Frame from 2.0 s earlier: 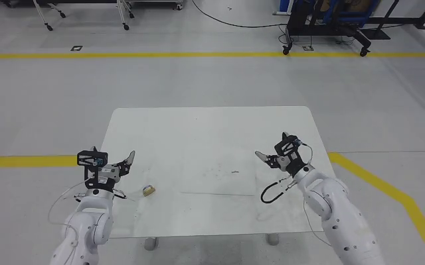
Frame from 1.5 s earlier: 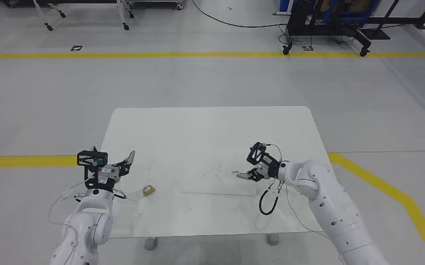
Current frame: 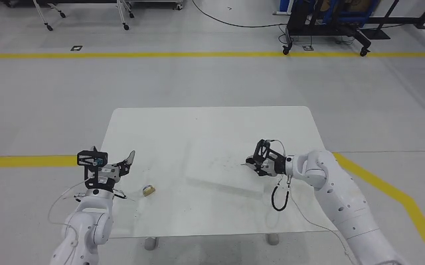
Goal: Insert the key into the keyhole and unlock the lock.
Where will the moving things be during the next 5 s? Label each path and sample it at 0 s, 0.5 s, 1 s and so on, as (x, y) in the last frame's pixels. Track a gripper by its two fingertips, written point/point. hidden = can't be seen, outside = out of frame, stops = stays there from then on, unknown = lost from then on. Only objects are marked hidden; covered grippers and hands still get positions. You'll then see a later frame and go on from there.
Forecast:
small silver key: (245, 164) (242, 165) (240, 166) (238, 166) (237, 163) (236, 157) (235, 152) (229, 147) (219, 147) (213, 150) (210, 152)
white rectangular sheet: (225, 165) (224, 167) (222, 169) (221, 170) (220, 170) (217, 169) stops
left gripper: (94, 146)/(134, 151) (120, 143)/(156, 154) (145, 139)/(178, 158) (173, 139)/(200, 162) (206, 146)/(221, 170) (210, 144)/(225, 167) (189, 134)/(212, 155) (183, 135)/(200, 151) (194, 141)/(202, 153) (201, 145)/(208, 155) (204, 149)/(208, 154)
right gripper: (246, 164)/(248, 161) (243, 165)/(245, 162) (241, 166)/(242, 163) (238, 166)/(240, 163) (237, 163)/(238, 160) (237, 156)/(239, 154) (236, 152)/(238, 149) (231, 147)/(234, 144) (222, 147)/(225, 144) (215, 150)/(217, 147) (212, 152)/(214, 149)

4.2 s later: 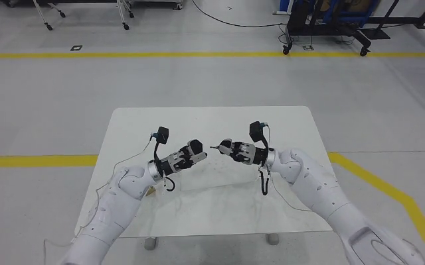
brass padlock: (149, 190) (149, 190) (149, 190) (149, 190) (149, 190) (149, 190) (149, 190) (149, 190) (149, 190) (150, 186) (156, 180)
left gripper: (199, 144)/(207, 154) (203, 146)/(209, 155) (205, 150)/(207, 153) (205, 151)/(207, 153) (199, 145)/(203, 151) (188, 144)/(195, 154) (161, 162)/(173, 179) (135, 180)/(151, 203) (143, 183)/(149, 196) (147, 181)/(151, 189) (154, 176)/(157, 180)
right gripper: (218, 148)/(220, 145) (213, 151)/(215, 148) (211, 152)/(212, 150) (210, 154)/(214, 146) (212, 152)/(216, 147) (215, 151)/(217, 148) (217, 150)/(219, 147) stops

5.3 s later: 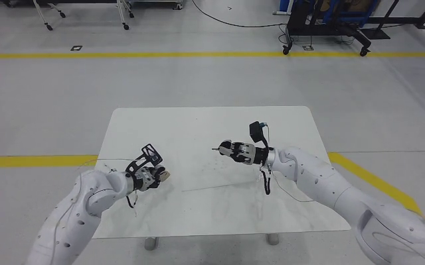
small silver key: (217, 149) (217, 149) (217, 149) (217, 149) (217, 149) (217, 143) (218, 132) (209, 126) (198, 130) (189, 134) (189, 134)
brass padlock: (163, 175) (167, 170) (169, 162) (171, 154) (181, 159) (181, 153) (182, 144) (191, 146) (193, 147) (189, 147) (184, 146)
left gripper: (161, 170)/(163, 174) (165, 165)/(167, 169) (167, 158)/(169, 161) (168, 150)/(171, 153) (177, 156)/(179, 158) (177, 150)/(179, 153) (177, 141)/(179, 144) (184, 142)/(187, 146) (186, 143)/(190, 146) (184, 140)/(187, 143) (182, 137)/(185, 140)
right gripper: (218, 149)/(220, 146) (218, 149)/(220, 146) (218, 149)/(220, 146) (218, 149)/(220, 146) (218, 149)/(220, 146) (219, 143)/(221, 140) (220, 132)/(222, 130) (211, 127)/(214, 125) (200, 130)/(203, 128) (191, 134)/(194, 132) (191, 134)/(193, 132)

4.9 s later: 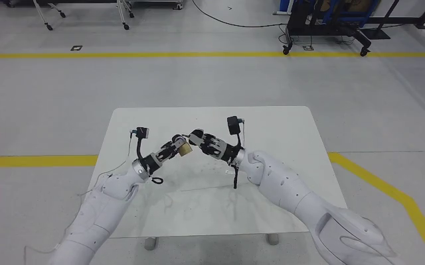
small silver key: (187, 136) (194, 130) (198, 129) (201, 133) (201, 127) (194, 127) (190, 128) (188, 130) (192, 125) stops
brass padlock: (184, 147) (185, 144) (187, 140) (189, 139) (189, 126) (184, 120) stops
left gripper: (182, 138)/(185, 140) (184, 136)/(186, 139) (186, 136)/(187, 139) (188, 135)/(188, 138) (185, 122)/(187, 125) (179, 115)/(181, 117) stops
right gripper: (189, 136)/(191, 134) (197, 130)/(199, 128) (200, 129)/(202, 127) (203, 133)/(205, 131) (203, 129)/(205, 127) (197, 128)/(199, 126) (192, 129)/(194, 127) (190, 130)/(192, 128) (194, 126)/(196, 124) stops

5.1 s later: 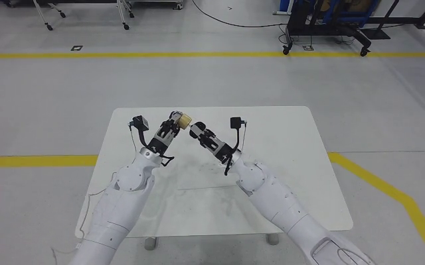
brass padlock: (183, 120) (185, 122) (185, 122) (184, 124) (186, 126) (188, 128) (186, 125) (182, 122) (182, 122) (185, 124) (187, 126)
left gripper: (177, 114)/(180, 117) (180, 115)/(182, 118) (180, 116)/(182, 118) (180, 118)/(182, 121) (182, 121)/(184, 124) (184, 125)/(186, 127) (182, 121)/(184, 123) (178, 117)/(180, 119) (178, 117)/(180, 120) (180, 119)/(182, 122) (183, 121)/(185, 124)
right gripper: (191, 127)/(193, 125) (192, 126)/(194, 124) (194, 125)/(199, 122) (196, 129)/(203, 122) (195, 135)/(199, 126) (193, 132)/(196, 129) (192, 131)/(195, 127) (191, 132)/(202, 120) (191, 134)/(204, 120) (191, 134)/(200, 125) (192, 134)/(196, 130)

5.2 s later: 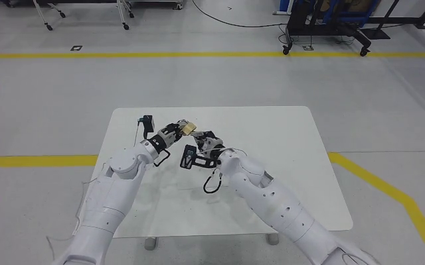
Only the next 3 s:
small silver key: (193, 132) (199, 127) (203, 127) (198, 140) (181, 162) (185, 170) (191, 170)
brass padlock: (188, 127) (191, 123) (195, 122) (195, 132) (179, 155) (183, 164) (195, 163)
left gripper: (184, 122)/(186, 125) (186, 120)/(188, 123) (188, 122)/(190, 125) (191, 126)/(194, 129) (181, 149)/(184, 152) (186, 159)/(189, 162) (188, 160)/(197, 162)
right gripper: (192, 134)/(194, 132) (200, 128)/(202, 127) (206, 125)/(213, 121) (214, 125)/(236, 109) stops

